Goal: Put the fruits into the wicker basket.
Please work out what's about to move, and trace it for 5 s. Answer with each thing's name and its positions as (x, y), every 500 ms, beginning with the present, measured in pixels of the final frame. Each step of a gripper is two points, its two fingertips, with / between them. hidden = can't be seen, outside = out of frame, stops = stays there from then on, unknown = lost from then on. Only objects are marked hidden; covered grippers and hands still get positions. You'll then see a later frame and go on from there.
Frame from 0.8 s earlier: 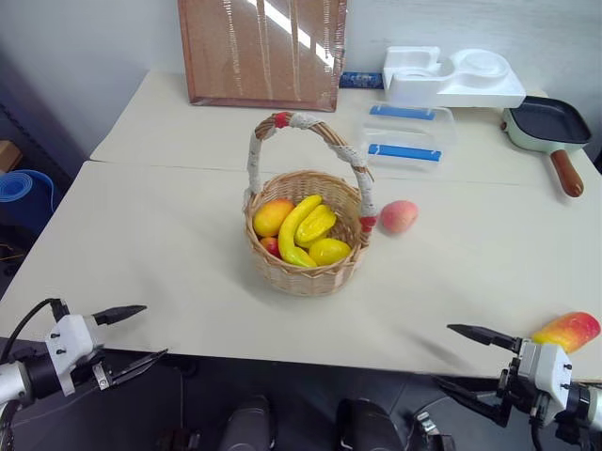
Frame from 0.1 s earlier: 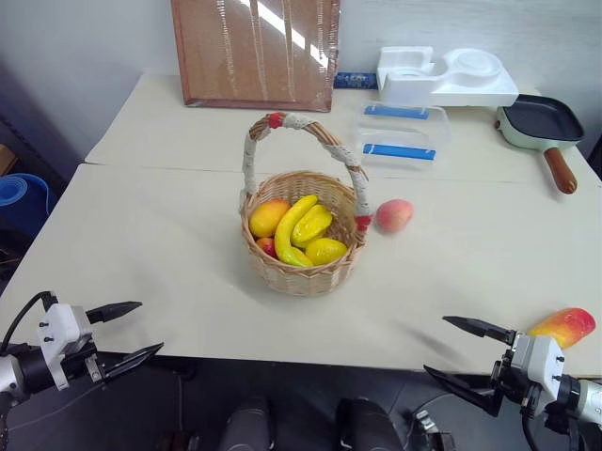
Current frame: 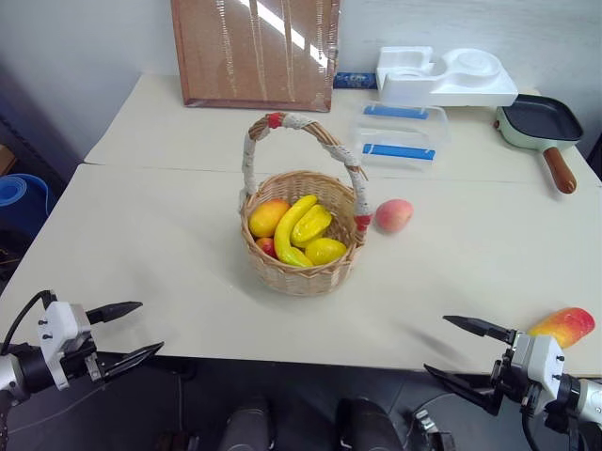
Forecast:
pink peach: (394, 215) (388, 214) (383, 210) (380, 208) (356, 213) (332, 219) (324, 221) (324, 221) (328, 221) (325, 221) (321, 222)
long red-yellow mango: (561, 329) (555, 327) (548, 317) (544, 310) (546, 311) (548, 312) (548, 314) (546, 313) (551, 318) (546, 320) (456, 260)
wicker basket: (304, 222) (296, 224) (289, 221) (284, 219) (286, 219) (287, 220) (289, 220) (288, 221) (293, 221) (289, 220) (286, 221)
left gripper: (143, 303)/(165, 342) (221, 218)/(240, 267) (213, 184)/(227, 229) (209, 173)/(218, 215) (208, 190)/(218, 235) (208, 208)/(218, 256) (240, 230)/(245, 281) (273, 241)/(272, 296) (275, 243)/(274, 300) (266, 244)/(269, 303) (225, 242)/(238, 294)
right gripper: (442, 317)/(423, 365) (432, 190)/(402, 219) (401, 189)/(373, 209) (385, 184)/(362, 197) (384, 156)/(364, 179) (384, 127)/(366, 161) (468, 218)/(462, 263) (576, 327)/(579, 376) (575, 308)/(572, 332) (542, 295)/(532, 301) (444, 234)/(426, 252)

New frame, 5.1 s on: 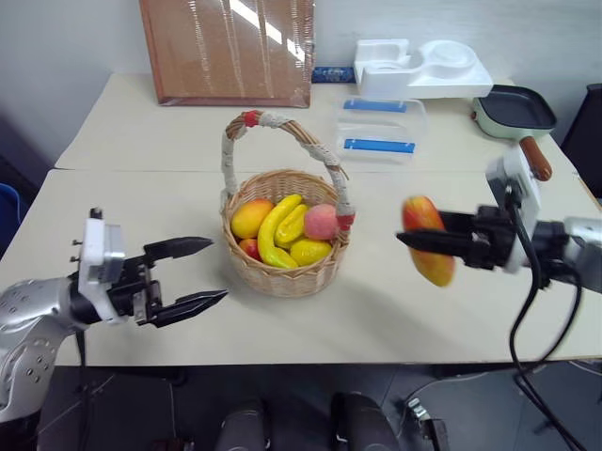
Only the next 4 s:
pink peach: (322, 222) (314, 222) (318, 222) (322, 223) (314, 221) (330, 219) (476, 202) (515, 203) (518, 205)
long red-yellow mango: (428, 241) (368, 138) (318, 178) (269, 217) (280, 221) (299, 219) (456, 188) (498, 184) (496, 186)
wicker basket: (287, 221) (278, 222) (283, 222) (288, 222) (277, 220) (295, 216) (453, 186) (494, 183) (492, 186)
left gripper: (214, 241)/(229, 291) (198, 239)/(220, 284) (191, 227)/(216, 271) (185, 215)/(212, 257) (192, 226)/(211, 273) (203, 228)/(220, 276) (237, 210)/(250, 257) (246, 212)/(256, 259) (196, 260)/(210, 302)
right gripper: (416, 213)/(396, 235) (360, 112)/(341, 130) (371, 116)/(354, 145) (382, 120)/(367, 160) (337, 182)/(321, 231) (331, 195)/(325, 213) (489, 176)/(481, 181) (537, 178)/(517, 186) (527, 247)/(503, 283)

